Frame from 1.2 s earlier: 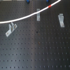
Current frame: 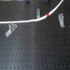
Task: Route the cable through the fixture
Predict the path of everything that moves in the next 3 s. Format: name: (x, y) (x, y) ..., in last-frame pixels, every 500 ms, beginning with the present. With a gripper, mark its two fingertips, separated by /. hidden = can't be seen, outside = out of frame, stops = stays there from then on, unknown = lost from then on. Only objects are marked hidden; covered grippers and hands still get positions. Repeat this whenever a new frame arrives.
white cable with red band: (36, 20) (41, 20) (40, 20) (37, 20) (35, 19) (35, 20) (35, 21)
robot gripper: outside (63, 2)/(63, 0) (61, 3)/(61, 1) (57, 5)/(57, 3) (54, 7)/(54, 4) (54, 14)/(54, 11) (53, 16)/(53, 13)

